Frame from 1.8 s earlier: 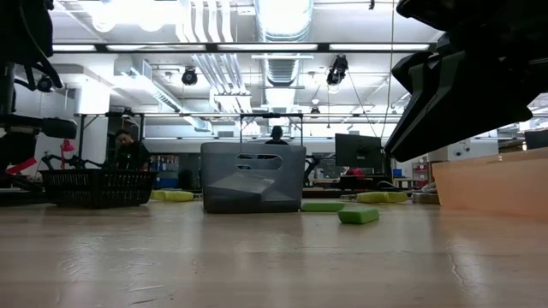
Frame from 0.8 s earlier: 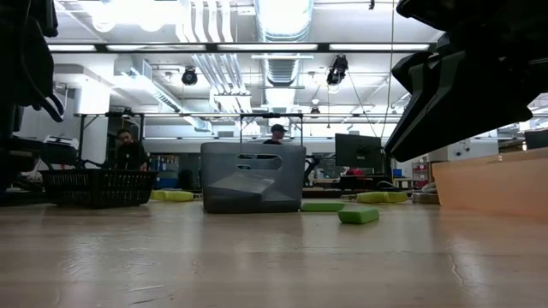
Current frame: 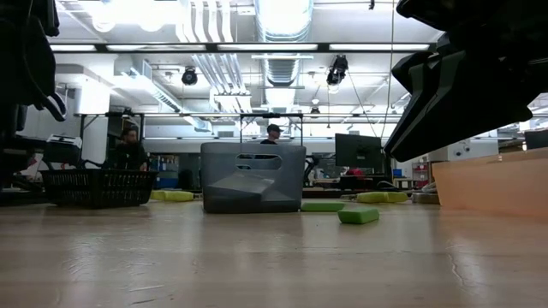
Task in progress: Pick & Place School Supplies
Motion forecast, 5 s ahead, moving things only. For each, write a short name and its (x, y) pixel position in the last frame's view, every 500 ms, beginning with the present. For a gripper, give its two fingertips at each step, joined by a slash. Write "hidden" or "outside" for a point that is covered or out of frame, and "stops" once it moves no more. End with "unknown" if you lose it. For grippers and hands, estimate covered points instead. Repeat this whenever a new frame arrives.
green eraser: hidden hidden (60, 126) (84, 123) (103, 122) (115, 133) hidden hidden hidden hidden hidden
robot's left gripper: outside (4, 162)/(25, 162) (54, 123)/(71, 122) (84, 119)/(98, 119) (104, 116)/(115, 117) (119, 128)/(130, 129) (113, 153)/(123, 154) (113, 178)/(123, 179) (108, 184)/(121, 186) (112, 185)/(127, 186) (142, 144)/(155, 145)

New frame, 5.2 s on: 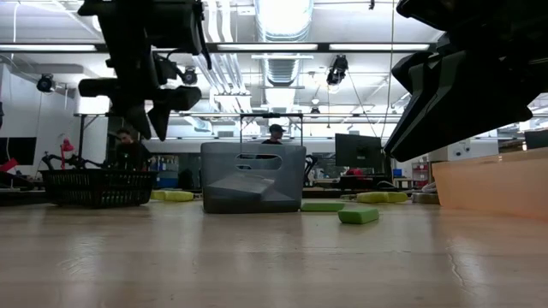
robot's left gripper: (150, 134)/(162, 136) (163, 136)/(174, 138) (197, 127)/(205, 129) (214, 109)/(217, 109) (215, 70)/(216, 68) (191, 10)/(188, 2) outside (150, 9)/outside (136, 45)/(129, 41) (122, 81)/(122, 75) (119, 91)/(121, 86)
robot's right gripper: (395, 157)/(389, 154) (395, 157)/(389, 154) (395, 157)/(389, 154) (395, 157)/(389, 155) (395, 157)/(389, 154) (402, 161)/(395, 158) (397, 161)/(391, 158) (392, 160)/(386, 157) (380, 153)/(375, 151) stops

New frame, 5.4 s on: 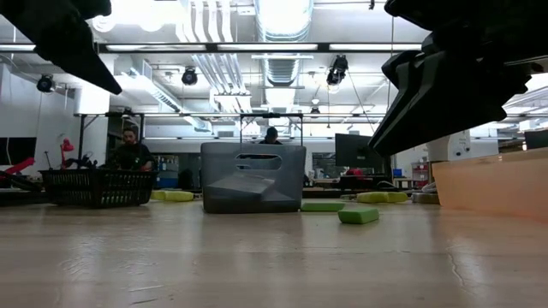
robot's right gripper: (379, 152)/(374, 150) (378, 152)/(373, 149) (374, 152)/(366, 144) (364, 134)/(362, 136) (347, 129)/(349, 134) (335, 135)/(337, 140) (320, 127)/(323, 129) (314, 113)/(321, 115) (320, 113)/(326, 119) (333, 160)/(336, 160) (333, 169)/(332, 167)

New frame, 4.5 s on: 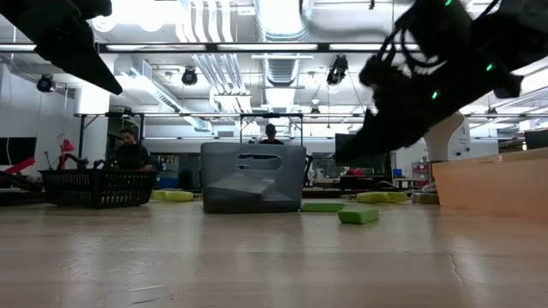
green eraser: (323, 206) (323, 206) (323, 206) (322, 206) (321, 206) (321, 185) (321, 138) (316, 67) (286, 31) (261, 38) (246, 40)
robot's left gripper: (121, 89)/(120, 87) (121, 89)/(120, 87) (121, 89)/(121, 87) (121, 90)/(121, 88) (121, 90)/(121, 88) (121, 90)/(121, 88) (121, 90)/(121, 88) (121, 90)/(121, 88) (121, 90)/(121, 88) (125, 88)/(126, 85) (154, 60)/(160, 43)
robot's right gripper: (333, 160)/(336, 160) (333, 169)/(332, 167) (325, 199)/(324, 195) (321, 210)/(322, 207) (322, 210)/(322, 209) (321, 200)/(321, 199) (319, 140)/(320, 141) (318, 57)/(316, 61) (287, 22)/(286, 28) (265, 40)/(263, 43) (249, 44)/(248, 47)

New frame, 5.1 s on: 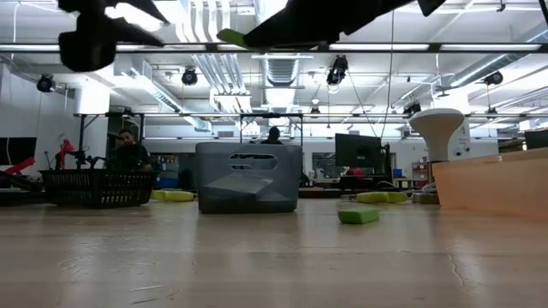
green eraser: (243, 40) (242, 37) (240, 33) (237, 24) (229, 16) (223, 17) (223, 21) (223, 26) (221, 34) (193, 70) (140, 109)
robot's left gripper: (162, 46)/(167, 26) (190, 33)/(194, 7) (207, 53)/(213, 31) (213, 39)/(218, 15) (218, 31)/(222, 7) (218, 33)/(222, 9) (219, 25)/(220, 18) (217, 29)/(218, 22) (215, 36)/(217, 29) (190, 66)/(192, 62) (141, 102)/(143, 100)
robot's right gripper: (247, 41)/(246, 44) (246, 39)/(245, 41) (246, 36)/(244, 38) (241, 24)/(240, 27) (234, 14)/(234, 18) (226, 15)/(226, 18) (226, 16)/(226, 19) (227, 19)/(227, 22) (226, 13)/(227, 22) (244, 25)/(242, 36) (244, 25)/(243, 38)

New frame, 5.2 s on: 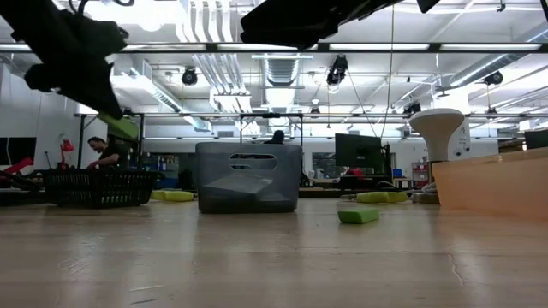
robot's left gripper: (119, 114)/(121, 114) (106, 129)/(109, 130) (93, 153)/(95, 154) (116, 127)/(120, 127) (156, 97)/(160, 93) stops
robot's right gripper: (244, 25)/(243, 38) (244, 25)/(243, 38) (244, 26)/(243, 39) (250, 41)/(249, 52) (276, 85)/(282, 89) (327, 124)/(332, 131) (391, 141)/(366, 150) (383, 152)/(346, 148) (382, 189)/(345, 176) (367, 186)/(334, 172) (375, 197)/(341, 183)

